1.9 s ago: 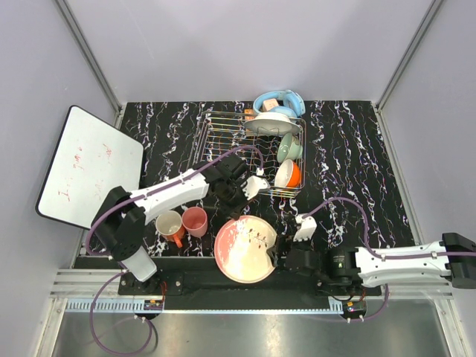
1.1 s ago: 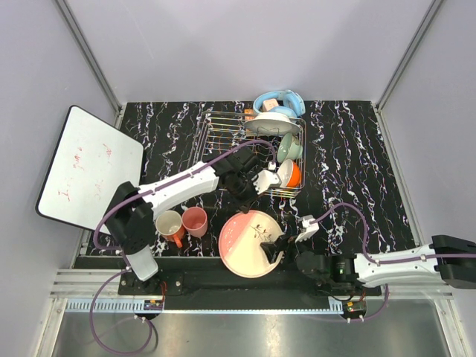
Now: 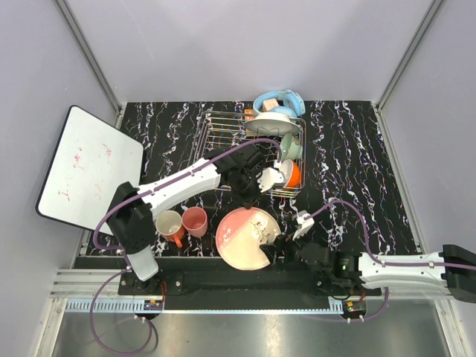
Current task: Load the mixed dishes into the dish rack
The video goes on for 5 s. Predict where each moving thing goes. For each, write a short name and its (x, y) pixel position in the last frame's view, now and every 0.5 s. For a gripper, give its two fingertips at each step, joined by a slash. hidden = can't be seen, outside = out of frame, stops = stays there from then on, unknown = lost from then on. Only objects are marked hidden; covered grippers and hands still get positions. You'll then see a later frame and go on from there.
pink and cream plate: (248, 239) (245, 240) (240, 241) (236, 241) (234, 241) stops
robot's left gripper: (250, 208)/(250, 208) (258, 206)/(258, 206) (251, 213)/(251, 213) (240, 213)/(240, 214) (239, 209)/(240, 213) (234, 214)/(236, 218) (231, 215)/(232, 219) (230, 211)/(232, 216) (227, 210)/(229, 215) stops
robot's right gripper: (261, 246)/(277, 238) (259, 235)/(275, 227) (260, 241)/(274, 235) (262, 239)/(267, 238) (266, 236)/(266, 236) (265, 242)/(273, 240) (263, 242)/(265, 242) (262, 240)/(262, 240) (270, 243)/(270, 243) (267, 244)/(269, 243) (262, 243)/(273, 241)

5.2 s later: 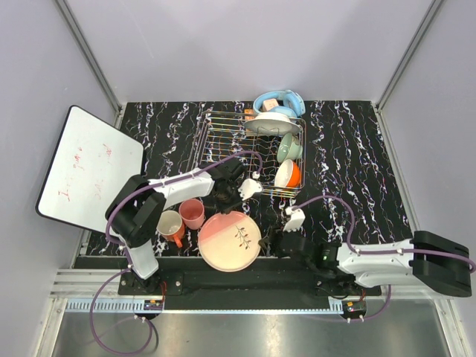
pink and cream plate: (230, 241) (232, 244) (233, 245) (232, 245) (231, 245) (235, 245) (250, 234) (259, 198) (258, 158) (263, 157) (267, 152)
robot's left gripper: (229, 213)/(229, 213) (229, 216)/(229, 216) (230, 215)/(230, 215) (235, 213)/(235, 213) (229, 213)/(229, 213) (243, 186)/(246, 192) (195, 142)/(201, 145) (191, 149)/(197, 150) (200, 163)/(200, 163) (201, 180)/(202, 180) (200, 184)/(200, 184)
robot's right gripper: (260, 242)/(274, 239) (259, 238)/(275, 235) (253, 237)/(268, 233) (248, 239)/(258, 235) (249, 234)/(251, 233) (251, 235)/(253, 234) (261, 220)/(263, 218) (257, 192)/(259, 189) (253, 137)/(255, 134) (250, 146)/(251, 143) (248, 138)/(248, 135)

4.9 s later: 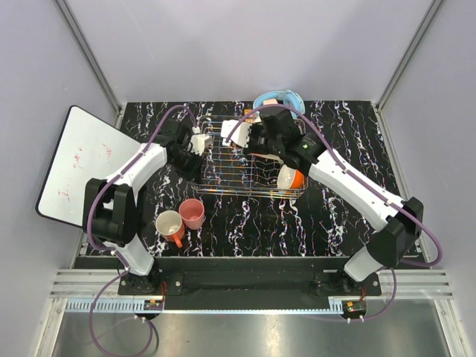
robot's right gripper: (248, 138)/(249, 135) (249, 140)/(249, 137) (251, 146)/(252, 143) (252, 149)/(253, 146) (252, 151)/(252, 149) (249, 154)/(249, 152) (257, 158)/(256, 155) (268, 159)/(268, 155) (287, 170)/(289, 158) (276, 176)/(286, 155) (285, 180)/(299, 166)

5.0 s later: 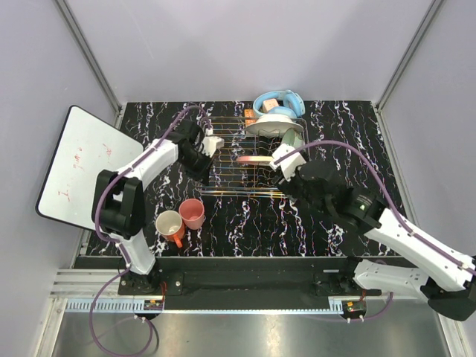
pink and cream plate: (268, 159) (268, 161) (270, 164) (271, 164) (271, 164) (271, 166) (275, 172) (280, 174) stops
wire dish rack: (253, 157) (253, 159) (256, 161) (257, 162) (257, 162) (257, 163) (261, 167) (265, 169) stops
white deep plate: (274, 126) (274, 127) (274, 128) (274, 129) (274, 129) (276, 130) (282, 134) (287, 136) stops
green bowl: (292, 143) (292, 144) (292, 145) (292, 145) (292, 145) (294, 147) (300, 153) (305, 155) stops
orange and white bowl: hidden hidden (299, 176) (299, 176) (299, 176) (299, 178) (303, 184) (309, 186) stops
robot's left gripper: (207, 185)/(207, 185) (212, 193)/(212, 193) (208, 178)/(208, 178) (187, 162)/(187, 163) (193, 167)/(194, 167) (195, 170)/(196, 170) (201, 177)/(202, 178) (205, 187)/(206, 187) (193, 178)/(200, 183) (182, 195)/(190, 201) (185, 203)/(189, 206)
robot's right gripper: (284, 180)/(298, 166) (291, 184)/(307, 170) (314, 165)/(335, 161) (309, 152)/(327, 151) (310, 154)/(318, 154) (314, 155)/(314, 155) (319, 165)/(319, 165) (324, 166)/(324, 166) (326, 159)/(340, 161) (337, 151)/(350, 154) (338, 153)/(348, 155)

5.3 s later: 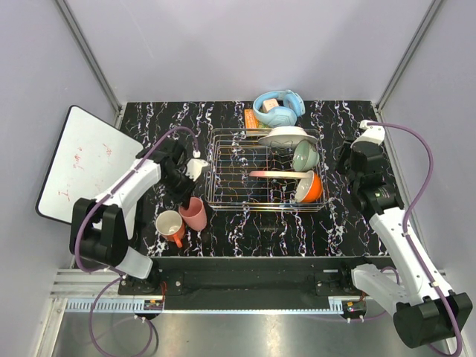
pink cup: (193, 213) (189, 184) (215, 152) (223, 136) (225, 135) (226, 138) (227, 138) (226, 140) (231, 141) (231, 135) (227, 134)
robot's left gripper: (187, 207)/(187, 207) (183, 178)/(183, 178) (206, 146)/(207, 146) (221, 126)/(221, 126) (220, 129)/(220, 130) (222, 134)/(222, 134) (222, 132)/(222, 132) (222, 135)/(222, 135) (210, 132)/(211, 135) (184, 141)/(191, 141) (184, 161)/(190, 162)
robot's right gripper: (338, 153)/(346, 155) (306, 147)/(326, 151) (262, 129)/(262, 138) (243, 125)/(243, 127) (240, 126)/(235, 131) (236, 128)/(232, 134) (223, 141)/(222, 146) (220, 141)/(221, 145) (222, 145)/(229, 147) (222, 135)/(239, 136) (222, 140)/(241, 137)

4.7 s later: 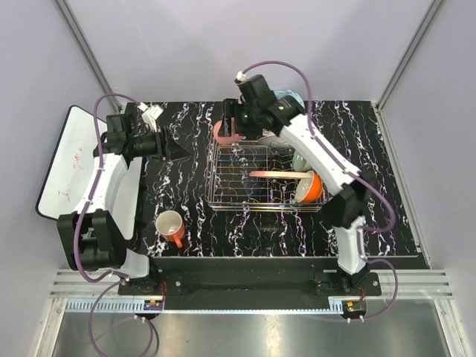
pink cup: (229, 132) (228, 139) (232, 152) (234, 160) stops
robot's left gripper: (184, 153)/(191, 154) (184, 163)/(189, 164) (184, 170)/(189, 171) (184, 172)/(189, 174) (183, 172)/(189, 174) (180, 176)/(186, 179) (163, 199)/(169, 205) (165, 215)/(170, 220) (167, 215)/(172, 219) (172, 210)/(176, 215) (166, 204)/(171, 209)
robot's right gripper: (222, 135)/(240, 134) (227, 149)/(245, 145) (227, 159)/(243, 152) (228, 165)/(244, 158) (226, 163)/(246, 153) (221, 157)/(242, 145) (225, 157)/(250, 144) (237, 172)/(262, 161) (238, 173)/(262, 164) (238, 175)/(262, 166) (239, 177)/(262, 168)

